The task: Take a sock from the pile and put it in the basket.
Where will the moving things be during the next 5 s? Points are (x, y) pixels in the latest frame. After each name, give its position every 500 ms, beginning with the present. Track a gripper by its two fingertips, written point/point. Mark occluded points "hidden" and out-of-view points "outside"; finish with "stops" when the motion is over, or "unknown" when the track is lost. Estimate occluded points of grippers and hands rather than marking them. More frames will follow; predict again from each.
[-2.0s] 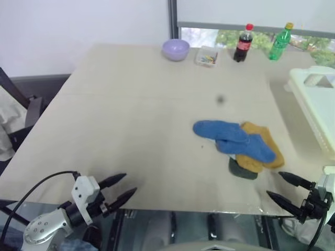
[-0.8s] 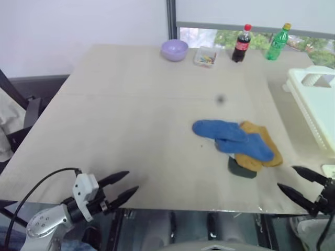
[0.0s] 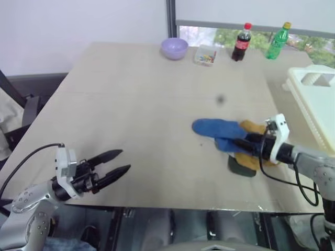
blue sock: (219, 129) (219, 129) (217, 129) (175, 135) (161, 145) (158, 156) (157, 161) stops
left gripper: (123, 151)/(131, 166) (124, 151)/(131, 166) (124, 147)/(130, 164) (124, 148)/(130, 165) (123, 148)/(129, 165) (124, 146)/(130, 164) (126, 143)/(132, 161) (133, 143)/(137, 161) (138, 142)/(141, 160) stops
right gripper: (242, 135)/(232, 141) (237, 134)/(237, 135) (233, 135)/(233, 137) (188, 142)/(188, 144) (180, 148)/(177, 154) (189, 149)/(183, 160) (228, 143)/(217, 156) (269, 142)/(255, 150) (273, 146)/(260, 151) (266, 149)/(261, 151) (265, 150)/(263, 152)

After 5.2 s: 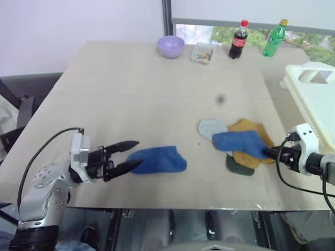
blue sock: (242, 143) (236, 141) (228, 138) (217, 134) (168, 121) (128, 118) (150, 129) (159, 130) (165, 131) stops
left gripper: (140, 142)/(144, 160) (140, 142)/(145, 160) (141, 142)/(145, 160) (142, 142)/(146, 160) (142, 143)/(146, 161) (140, 143)/(145, 160) (136, 140)/(142, 156) (133, 132)/(141, 145) (133, 128)/(141, 137) (139, 128)/(143, 133) (144, 129)/(144, 130)
right gripper: (264, 151)/(263, 152) (250, 145)/(249, 147) (232, 139)/(231, 141) (210, 131)/(210, 133) (161, 110)/(161, 112) (141, 107)/(140, 108) (172, 131)/(172, 133) (182, 132)/(182, 134) (188, 134)/(187, 135) (186, 135)/(186, 137) (185, 136)/(185, 138)

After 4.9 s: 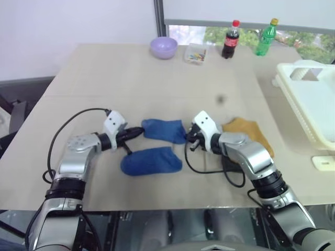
blue sock: (152, 162) (151, 163) (150, 166) (150, 170) (150, 170) (151, 170) (153, 167) (154, 165) (161, 153) (166, 141) (170, 134)
blue sock: (164, 131) (158, 133) (151, 139) (147, 156) (148, 166) (151, 167) (153, 165) (154, 163) (161, 151) (166, 140) (170, 133)
left gripper: (144, 129)/(144, 130) (135, 133)/(136, 135) (124, 141)/(125, 143) (115, 155)/(116, 156) (118, 164)/(119, 166) (124, 169)/(125, 171) (126, 167)/(127, 169) (129, 165)/(130, 167) (136, 151)/(137, 153) (143, 135)/(144, 137) (149, 125)/(150, 126)
right gripper: (185, 136)/(185, 138) (181, 135)/(181, 136) (176, 136)/(175, 138) (173, 153)/(173, 154) (175, 168)/(174, 170) (177, 171)/(176, 173) (177, 170)/(177, 172) (177, 170)/(177, 172) (186, 156)/(184, 160) (194, 141)/(189, 148) (196, 128)/(189, 137)

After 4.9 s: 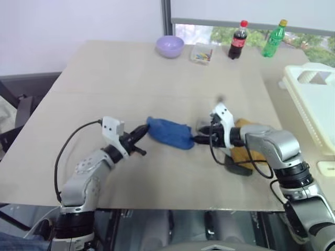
left gripper: (149, 124)/(150, 126) (148, 126)/(149, 128) (148, 128)/(149, 130) (149, 128)/(150, 130) (147, 124)/(150, 128) (148, 110)/(154, 111) (150, 121)/(155, 121) (154, 119)/(158, 120) (159, 125)/(163, 127) (165, 125)/(169, 127) (158, 121)/(160, 122)
right gripper: (198, 130)/(191, 139) (189, 119)/(181, 130) (178, 108)/(169, 119) (178, 127)/(171, 139) (178, 127)/(171, 139) (177, 127)/(169, 139) (177, 127)/(170, 140) (177, 127)/(169, 140) (177, 128)/(169, 141) stops

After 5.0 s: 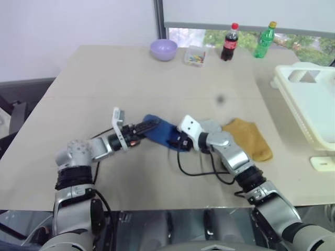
blue sock: (165, 133) (171, 135) (174, 136) (178, 136) (180, 136) (182, 136) (181, 136) (180, 135) (181, 133) (185, 124) (228, 117)
blue sock: (165, 132) (171, 134) (174, 134) (178, 134) (180, 135) (182, 134) (182, 135) (180, 134) (181, 132) (185, 123) (229, 116)
left gripper: (158, 121)/(160, 122) (162, 120)/(163, 121) (169, 120)/(170, 122) (174, 122)/(175, 124) (178, 125)/(180, 126) (181, 125)/(182, 127) (182, 125)/(183, 127) (180, 125)/(181, 128) (162, 124)/(169, 131) (166, 125)/(175, 142) (174, 121)/(183, 140)
right gripper: (174, 128)/(166, 141) (174, 128)/(166, 141) (177, 127)/(169, 141) (182, 126)/(175, 141) (192, 122)/(183, 143) (193, 125)/(181, 137) (189, 139)/(184, 144) (186, 139)/(185, 141) (186, 138)/(185, 140) (188, 129)/(188, 130) (228, 122)/(228, 123)

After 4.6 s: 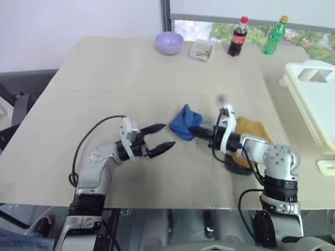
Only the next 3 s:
blue sock: (185, 124) (239, 116) (293, 107) (325, 107) stops
blue sock: (186, 123) (240, 115) (293, 106) (325, 106) stops
left gripper: (166, 125)/(176, 142) (176, 120)/(185, 140) (186, 115)/(194, 137) (188, 113)/(197, 135) (164, 127)/(177, 144) (138, 151)/(154, 165) (129, 158)/(147, 172)
right gripper: (189, 128)/(188, 130) (238, 120)/(238, 122) (288, 112)/(287, 114) outside (290, 103)/(295, 126) (271, 158)/(260, 171) (280, 168)/(269, 184)

